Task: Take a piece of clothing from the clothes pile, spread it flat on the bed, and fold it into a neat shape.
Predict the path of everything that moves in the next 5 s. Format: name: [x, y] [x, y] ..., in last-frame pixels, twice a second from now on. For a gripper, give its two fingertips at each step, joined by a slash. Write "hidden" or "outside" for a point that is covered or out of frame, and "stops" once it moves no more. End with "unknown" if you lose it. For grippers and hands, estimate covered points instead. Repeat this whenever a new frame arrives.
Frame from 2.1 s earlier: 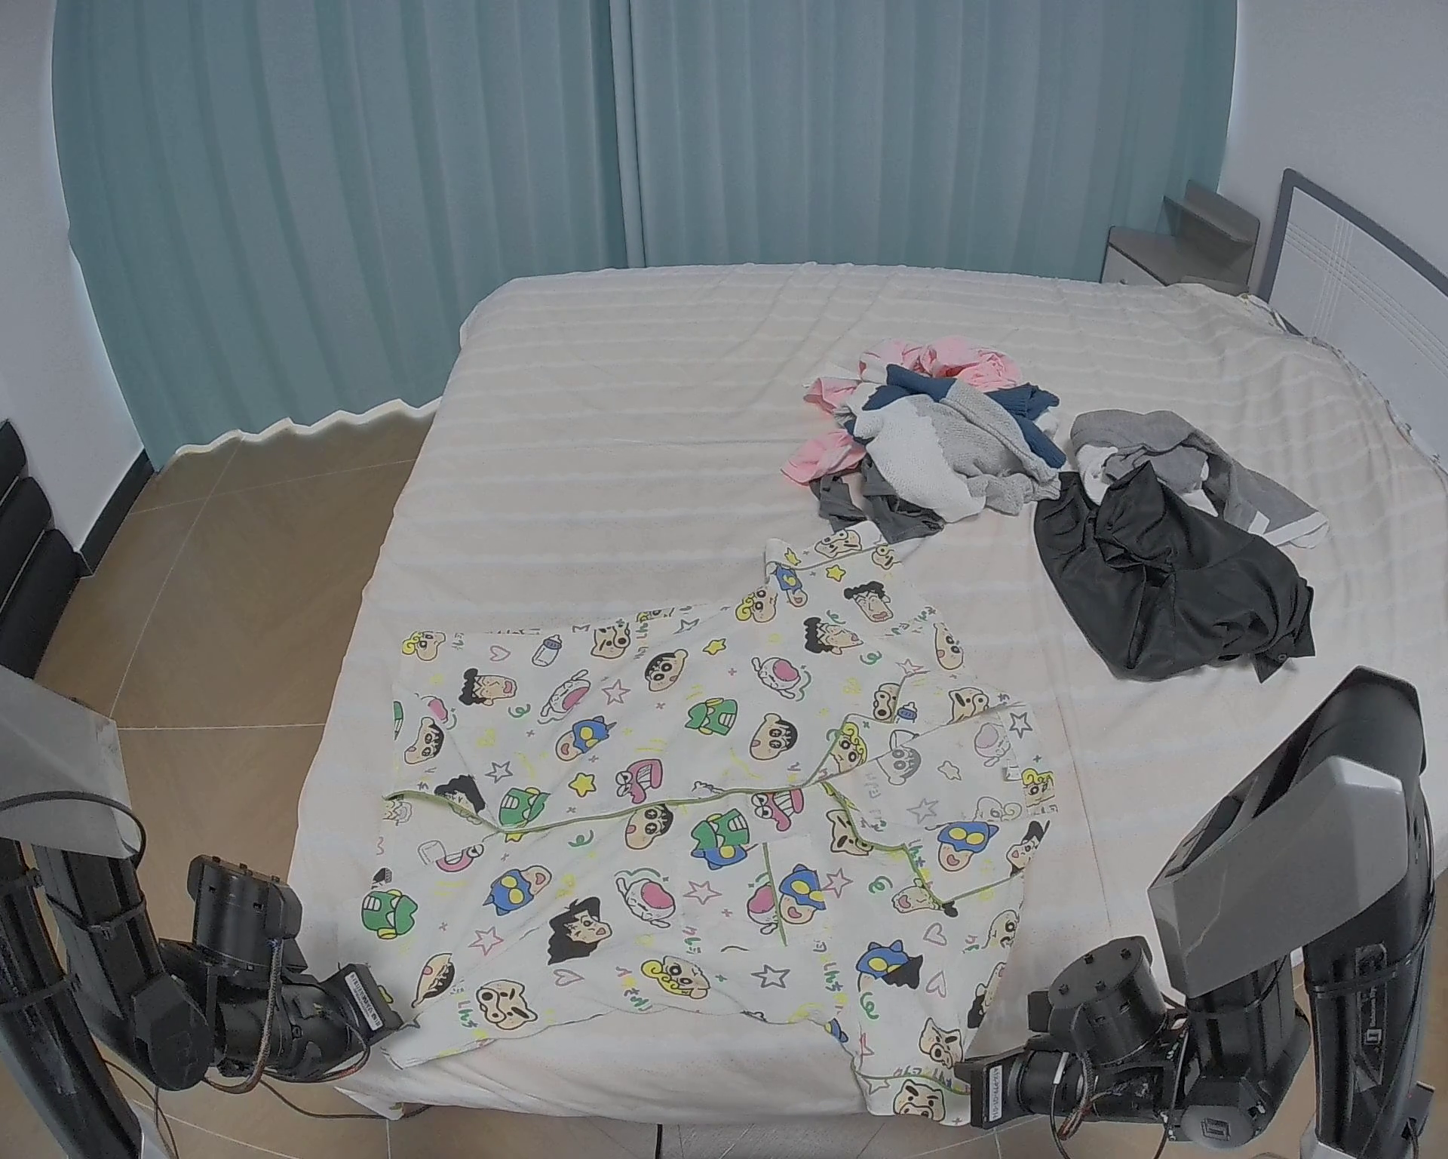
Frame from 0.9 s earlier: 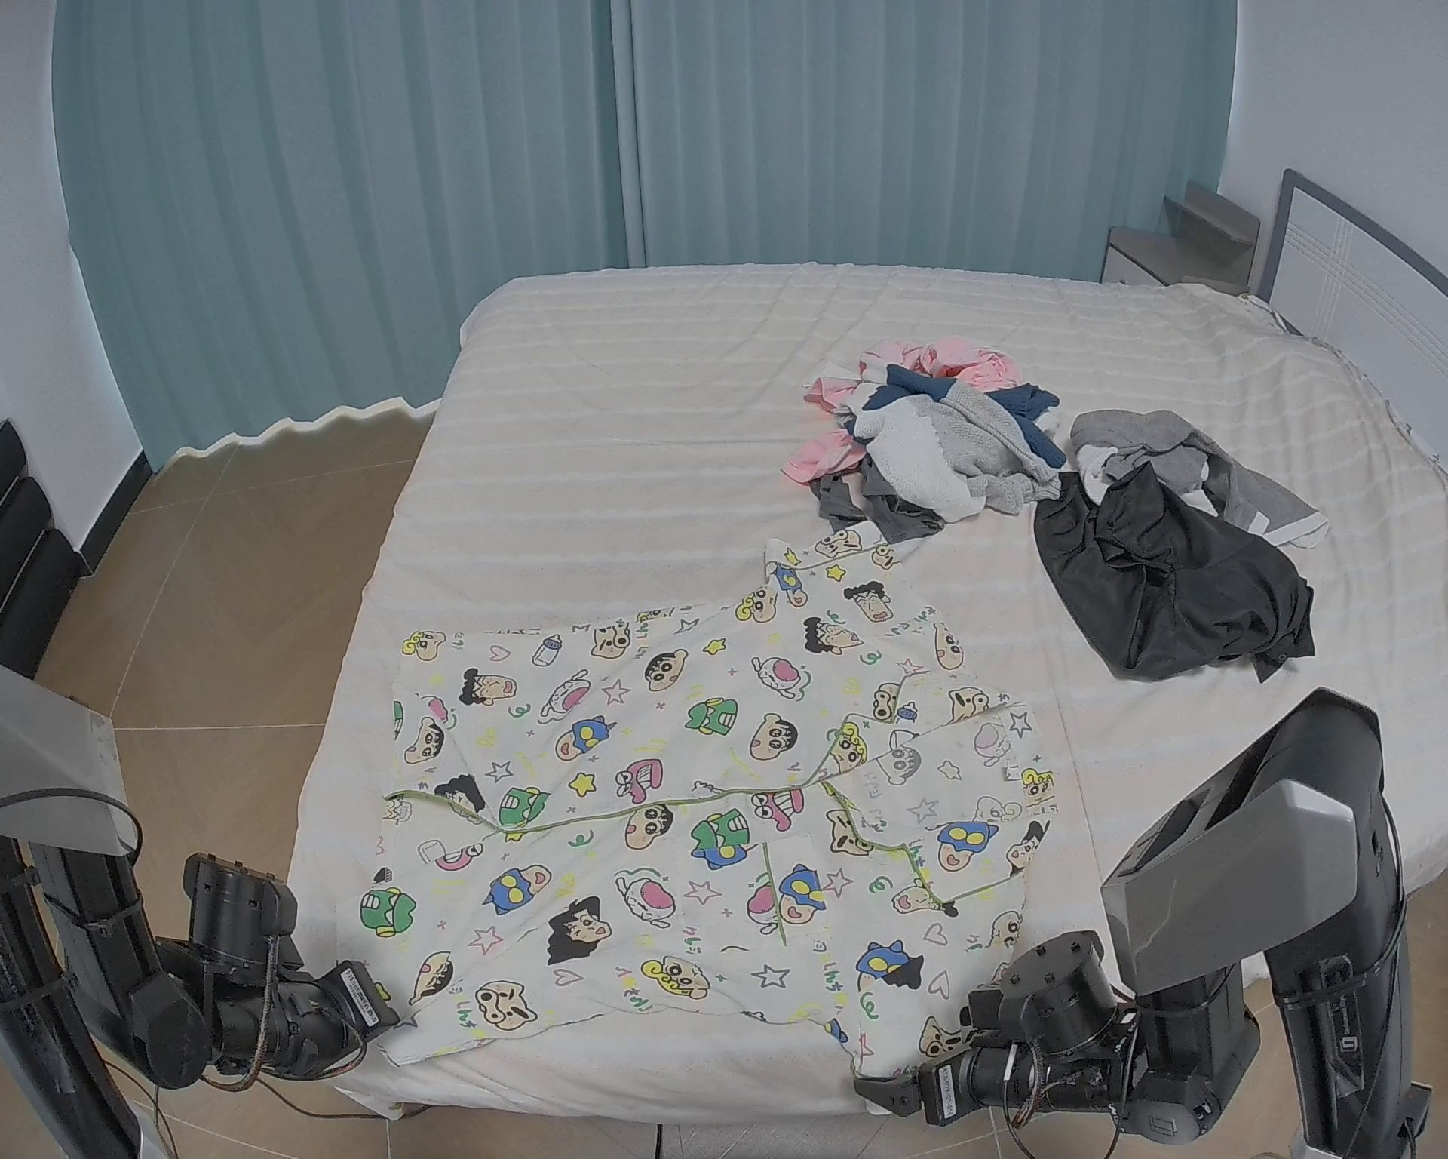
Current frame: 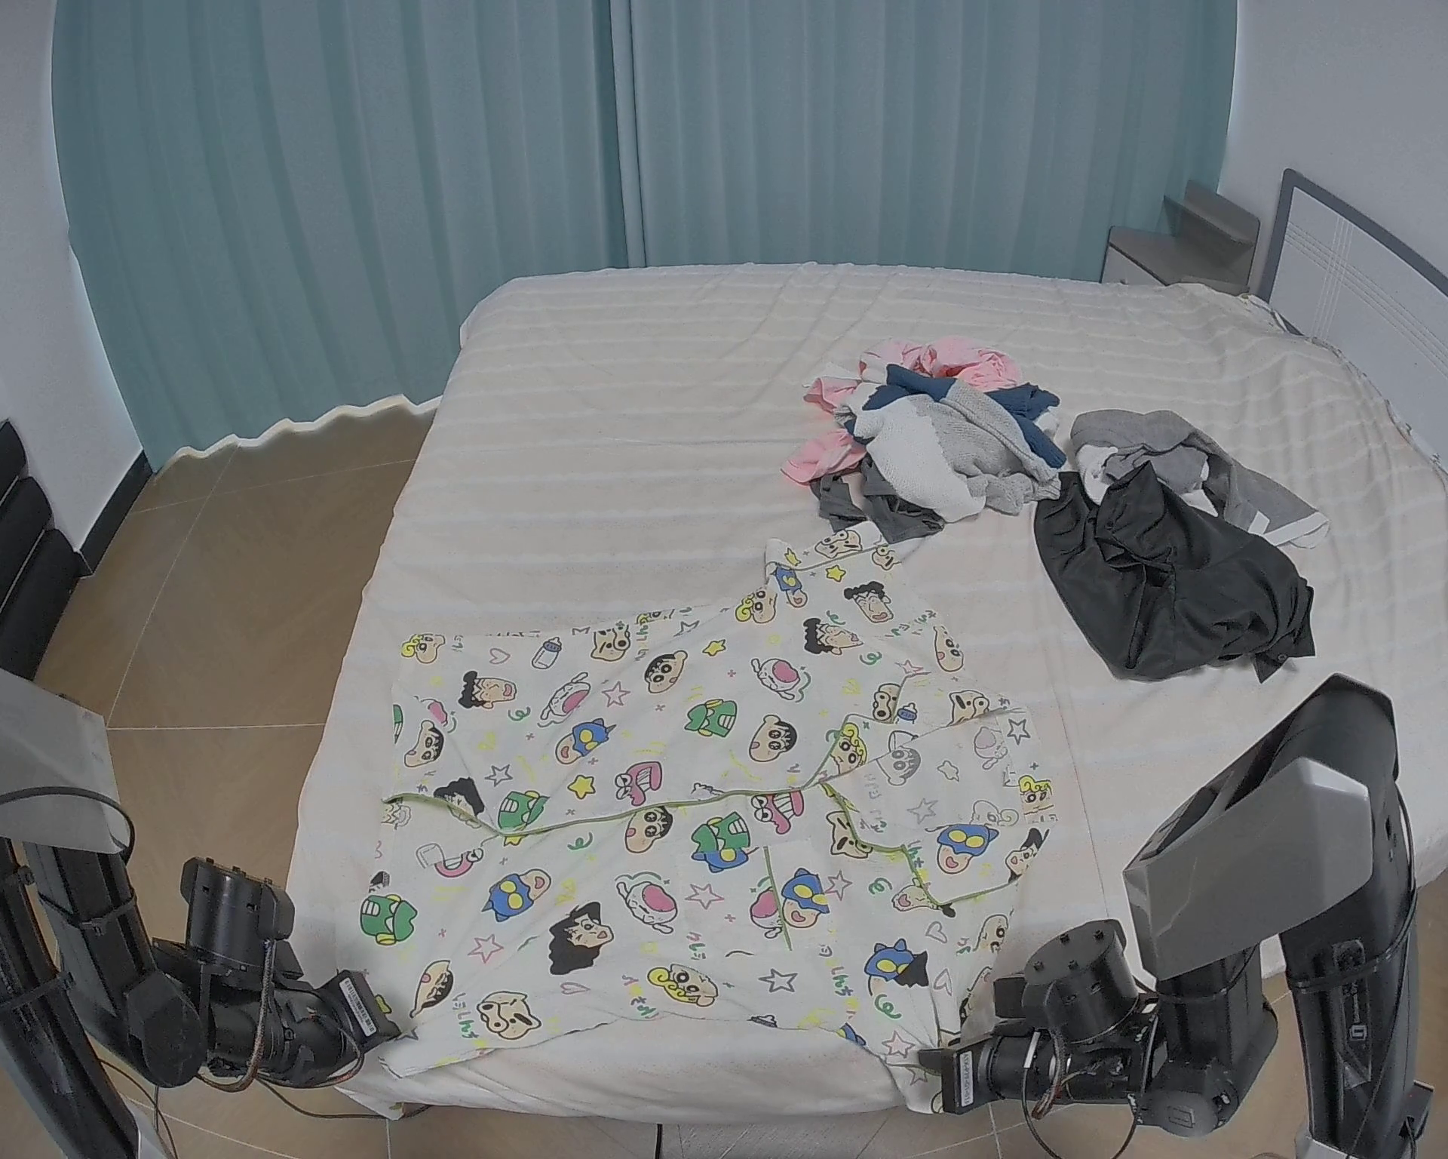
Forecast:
white cartoon-print shirt: [724, 826] [722, 851] [720, 876] [719, 844] [718, 803] [717, 781] stops
robot's left gripper: [392, 1035]/[396, 1032] [391, 1060]/[395, 1057] [387, 1074]/[391, 1073] [380, 954]/[384, 950] [388, 826]/[391, 822] [406, 808]/[410, 804] [345, 813]/[384, 727] [307, 862]/[331, 761] [301, 882]/[324, 788] [308, 910]/[332, 824] [312, 927]/[340, 845]
robot's right gripper: [922, 1046]/[927, 1045] [942, 1069]/[947, 1067] [969, 1105]/[974, 1103] [963, 1014]/[968, 1013] [944, 850]/[949, 850] [923, 798]/[937, 800] [924, 746]/[996, 768] [992, 724]/[1054, 765] [1019, 808]/[1077, 856] [934, 778]/[971, 855] [894, 811]/[957, 865]

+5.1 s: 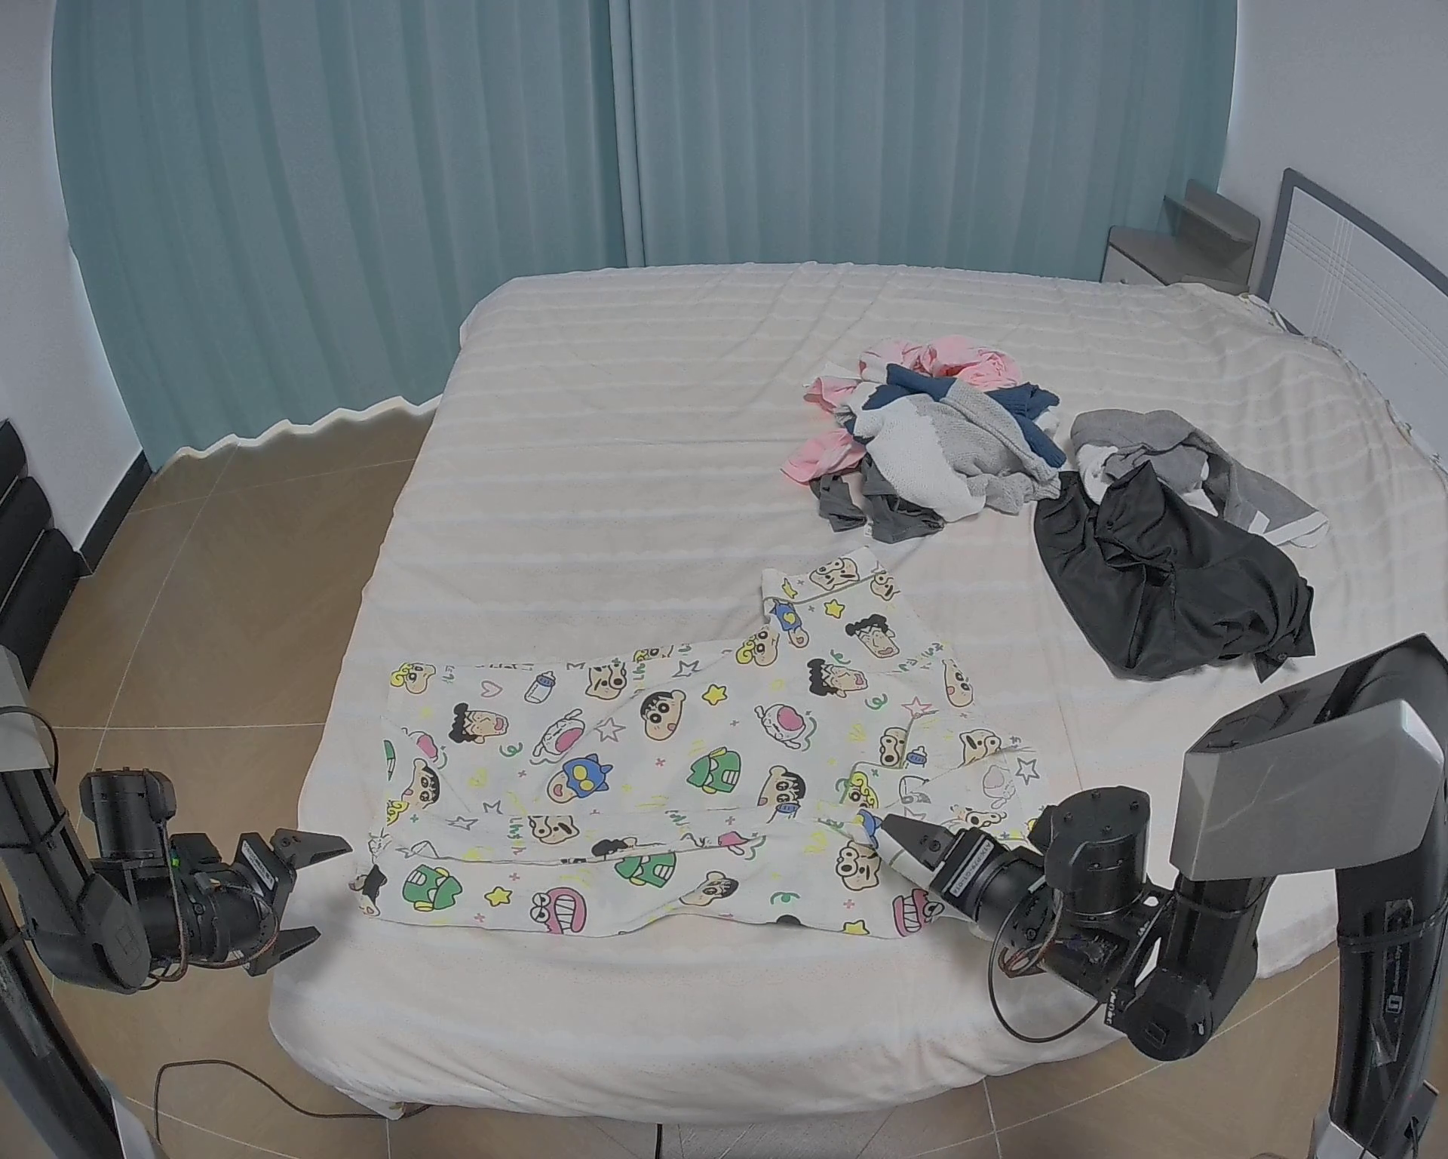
robot's right gripper: [889, 809]/[954, 860] [899, 819]/[917, 829] [908, 838]/[912, 840] [896, 869]/[900, 871] [858, 871]/[943, 905] [946, 858]/[1025, 905] [987, 825]/[1059, 876] [965, 814]/[1037, 858] [1000, 847]/[1006, 851] [1011, 859]/[1015, 861] [993, 853]/[1046, 882]

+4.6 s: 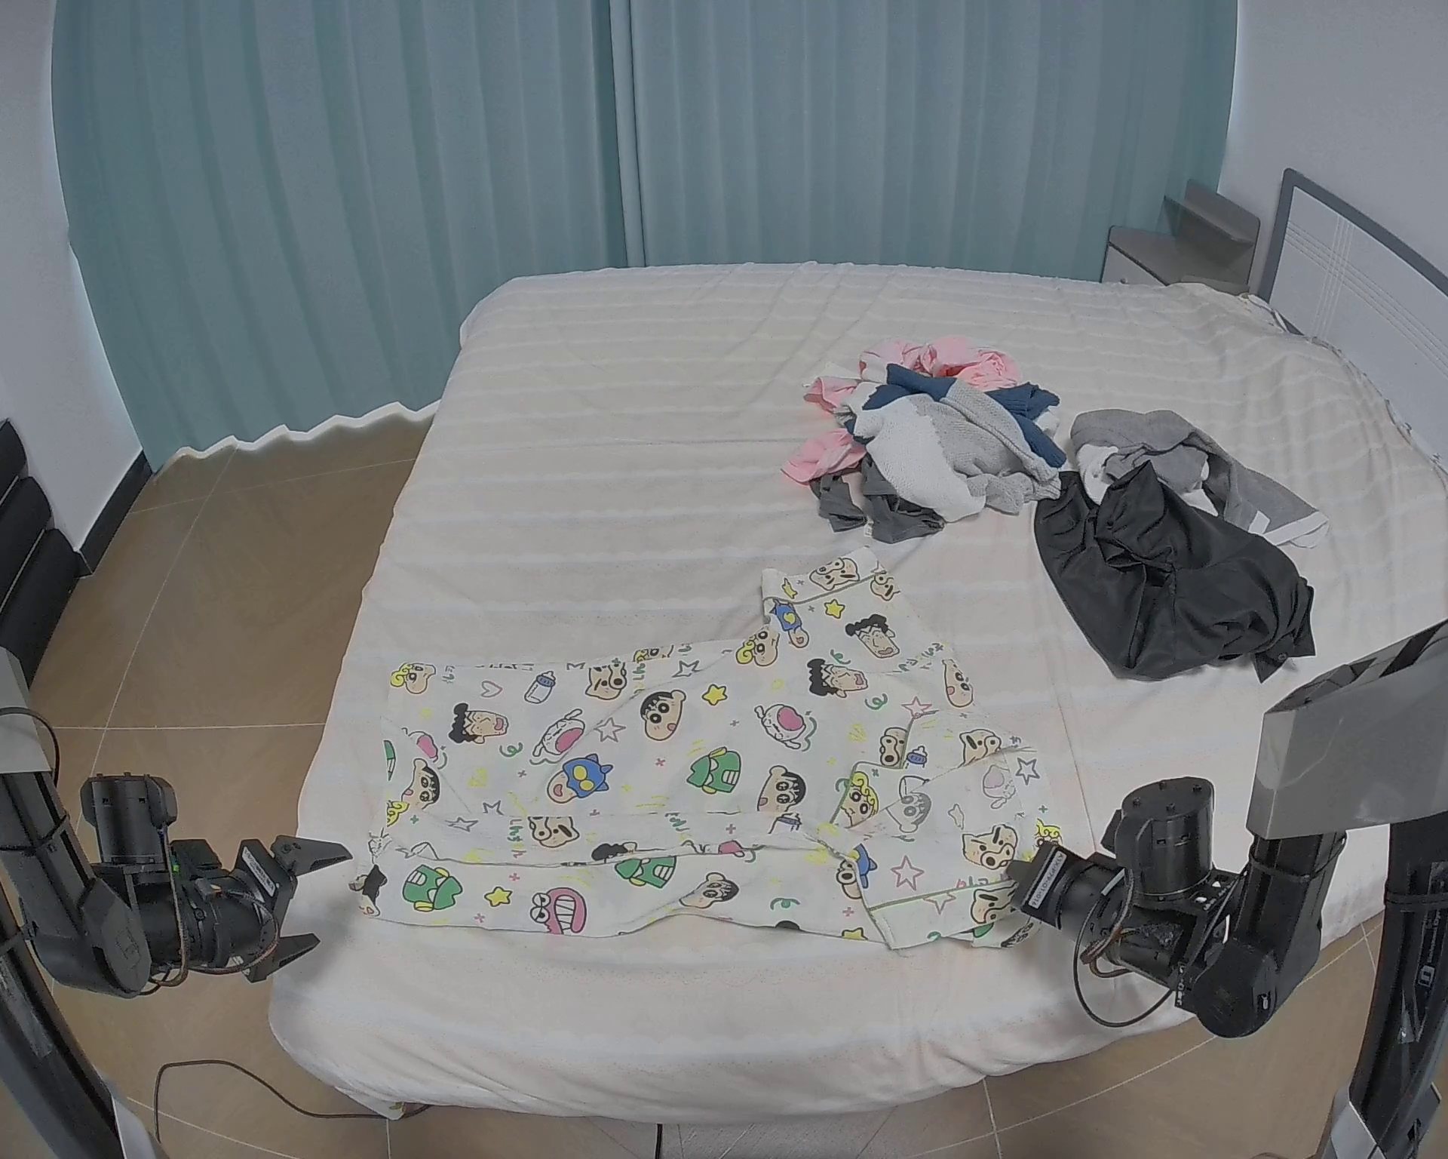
robot's left gripper: [312, 935]/[340, 853] [313, 936]/[341, 854] [312, 954]/[334, 867] [320, 954]/[344, 869] [324, 958]/[356, 876] [360, 952]/[406, 870] [368, 922]/[416, 842] [384, 902]/[431, 828] [400, 876]/[403, 872] [373, 850]/[375, 845] [361, 863]/[364, 859]
robot's right gripper: [1012, 856]/[1016, 858] [988, 852]/[1056, 891] [1021, 850]/[1084, 901] [978, 898]/[1043, 947] [969, 899]/[1036, 949] [976, 898]/[1041, 949] [978, 890]/[1043, 942] [980, 886]/[1044, 938] [974, 876]/[1034, 932] [957, 883]/[1010, 948] [951, 885]/[1005, 948]

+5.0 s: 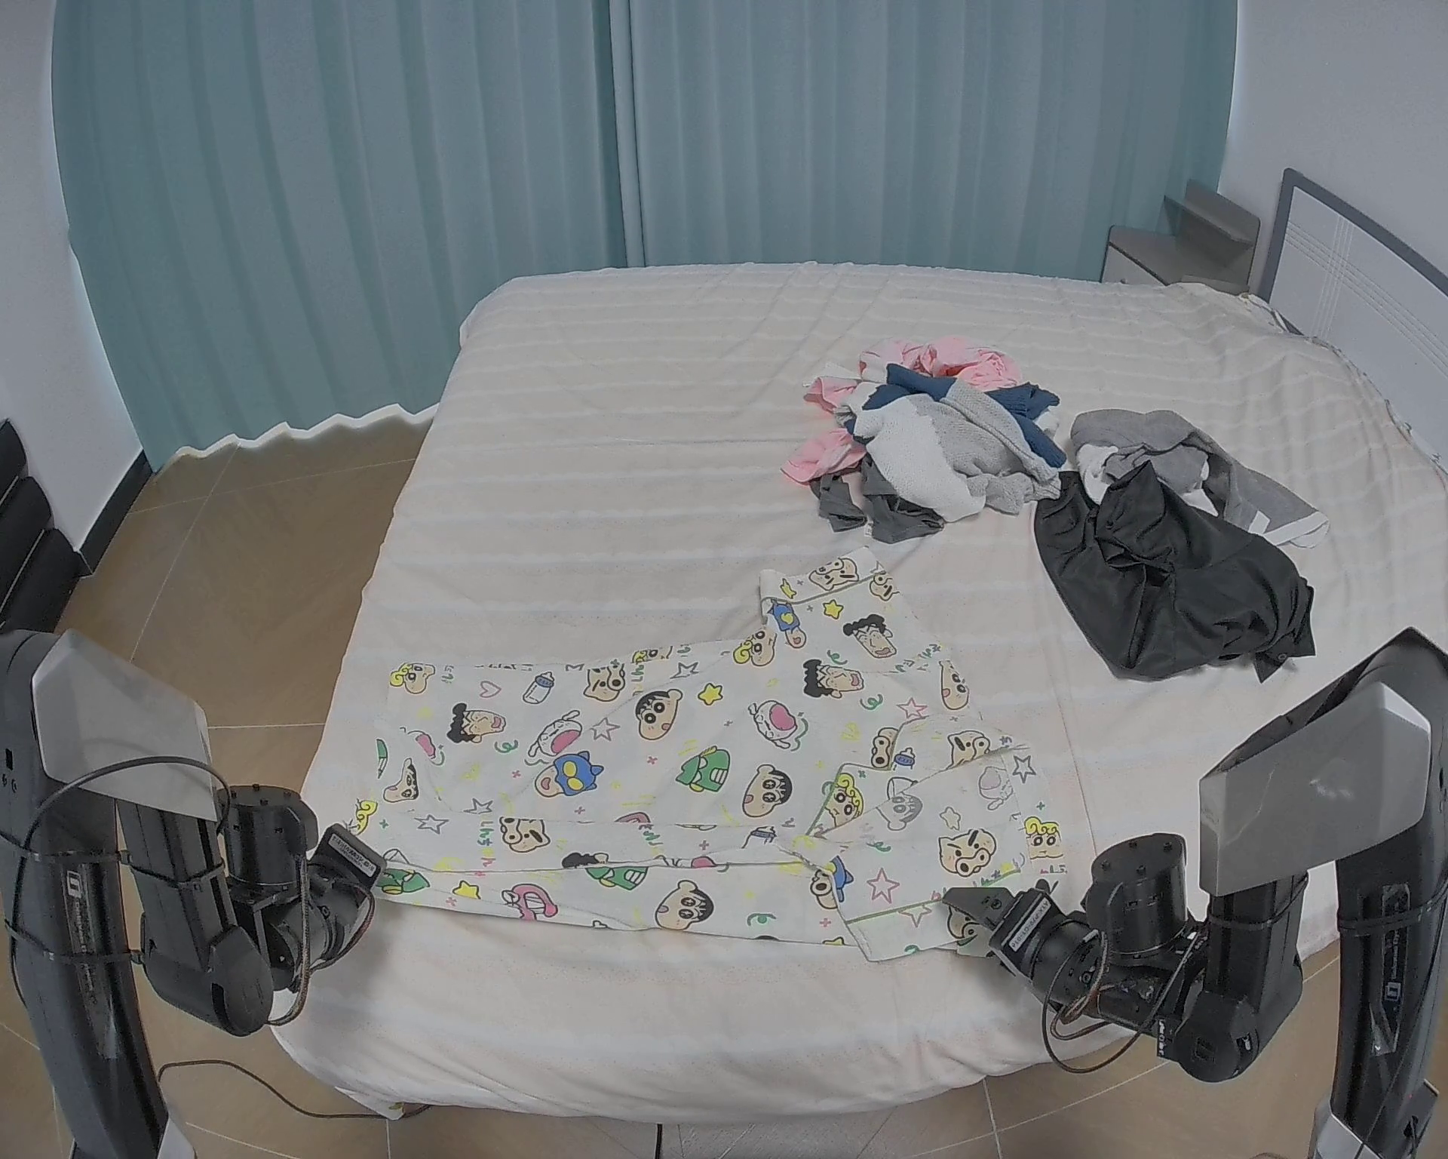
white cartoon-print shirt: [708, 783] [706, 783] [706, 785] [705, 791] [704, 801] [702, 808] [700, 814] [699, 828] [699, 874] [699, 930] [699, 972]
robot's left gripper: [361, 863]/[364, 859] [359, 866]/[362, 862] [359, 873]/[362, 868] [359, 880]/[362, 875] [356, 923]/[360, 919] [357, 947]/[361, 944] [336, 974]/[387, 924] [279, 917]/[336, 853] [248, 865]/[300, 795] [254, 850]/[310, 785] [310, 833]/[378, 798]
robot's right gripper: [951, 885]/[1005, 948] [949, 855]/[1011, 908] [955, 848]/[1006, 886] [980, 864]/[984, 867] [995, 872]/[1000, 875] [996, 904]/[1000, 906] [959, 892]/[1030, 932] [1009, 874]/[1077, 917] [1053, 827]/[1116, 876] [1030, 798]/[1097, 841] [1006, 807]/[1075, 848]

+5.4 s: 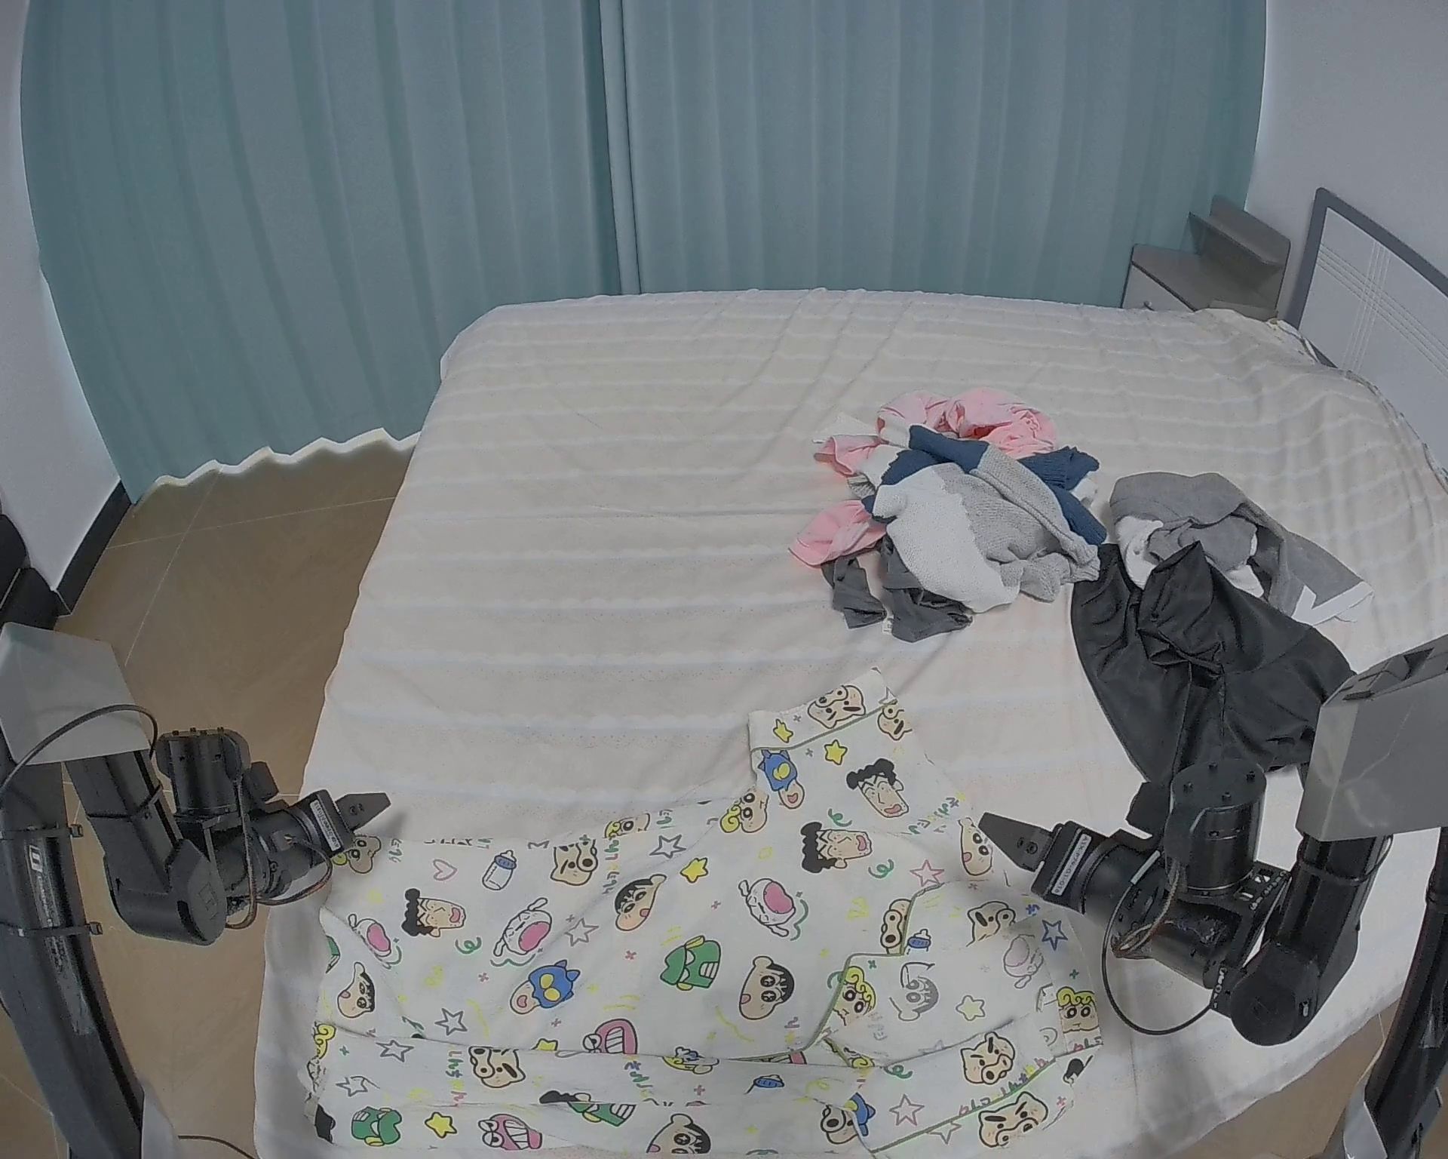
white cartoon-print shirt: [699, 973] [699, 973] [699, 973] [697, 969] [697, 969] [695, 962] [695, 935] [697, 935] [697, 964] [697, 993] [697, 1008]
robot's left gripper: [315, 835]/[378, 799] [346, 851]/[383, 830] [365, 844]/[368, 842] [351, 823]/[354, 821] [349, 823]/[352, 821] [337, 813]/[340, 811] [329, 768]/[332, 766] [322, 763]/[325, 761] [304, 806]/[306, 805] [306, 887]/[309, 886] [303, 938]/[307, 938]
robot's right gripper: [988, 808]/[1064, 840] [936, 750]/[1019, 786] [888, 704]/[972, 726] [853, 697]/[936, 710] [820, 718]/[886, 725] [861, 695]/[864, 696] [900, 668]/[903, 669] [917, 692]/[920, 693] [958, 746]/[960, 746] [976, 824]/[978, 824] [989, 908]/[991, 907]

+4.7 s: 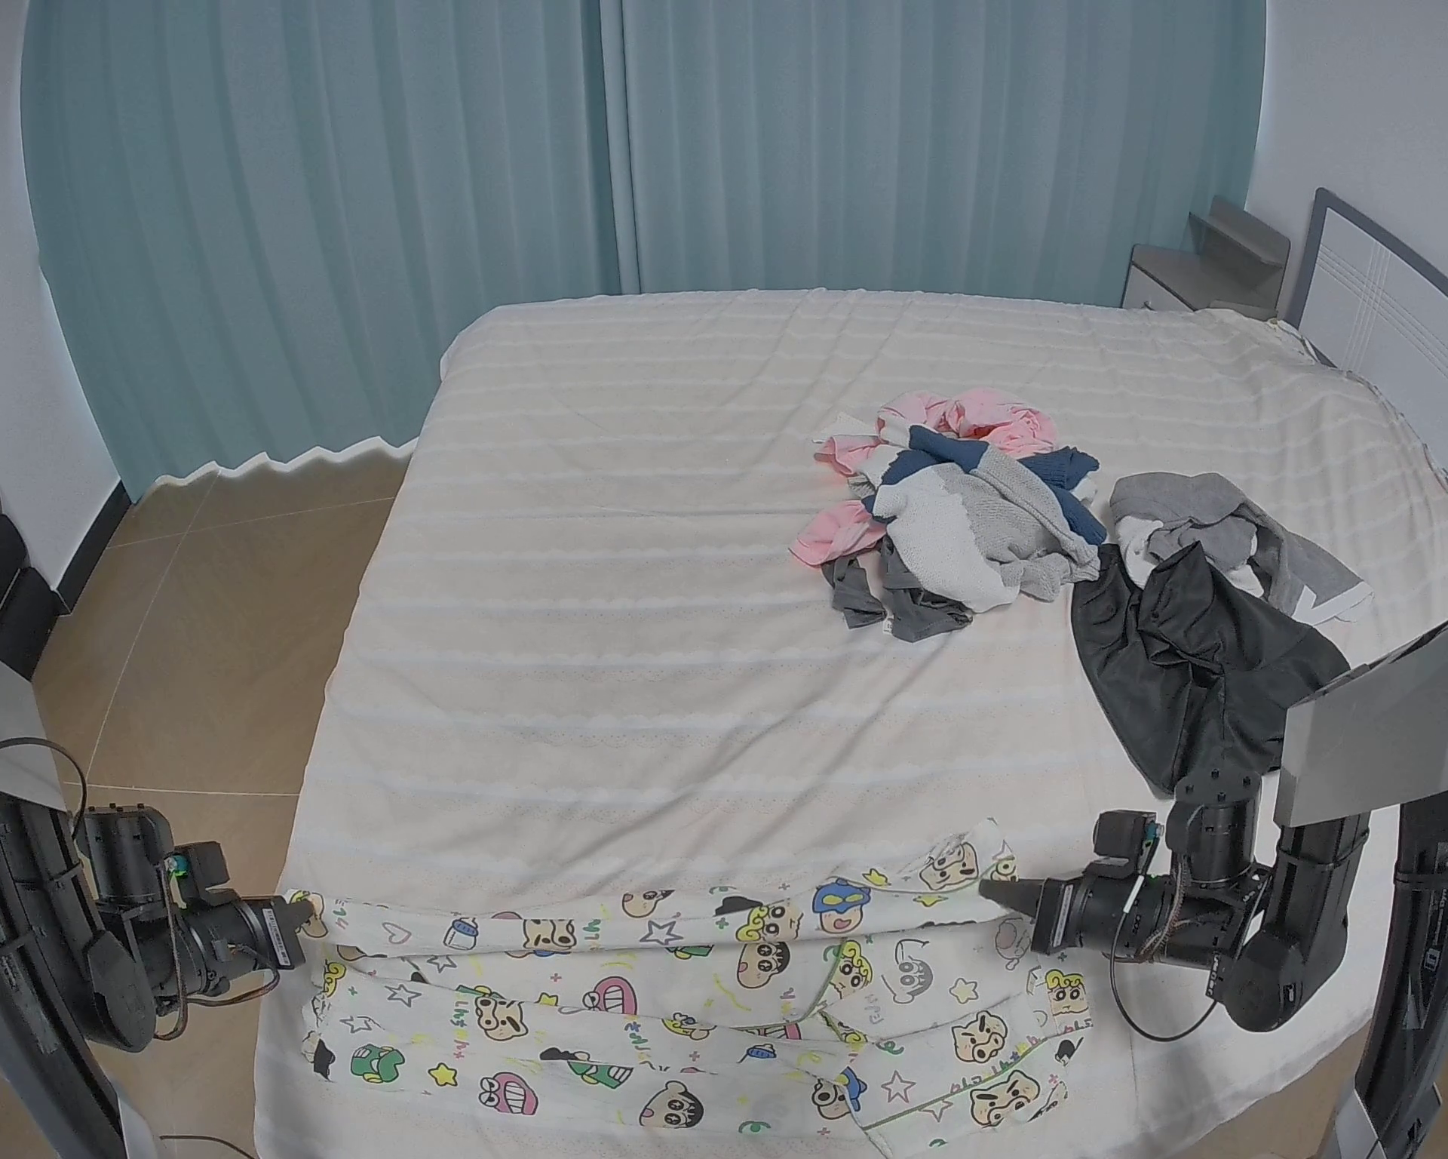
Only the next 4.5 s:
robot's left gripper: [299, 905]/[303, 905] [314, 962]/[317, 963] [326, 995]/[335, 996] [290, 988]/[364, 984] [268, 947]/[307, 902] [277, 962]/[320, 925] [306, 975]/[355, 931] [304, 971]/[357, 925] [337, 960]/[340, 957] [328, 941]/[331, 938]
robot's right gripper: [984, 873]/[987, 872] [989, 920]/[991, 920] [986, 963]/[989, 962] [962, 971]/[1032, 951] [1034, 854]/[1103, 881] [1030, 817]/[1066, 890] stops

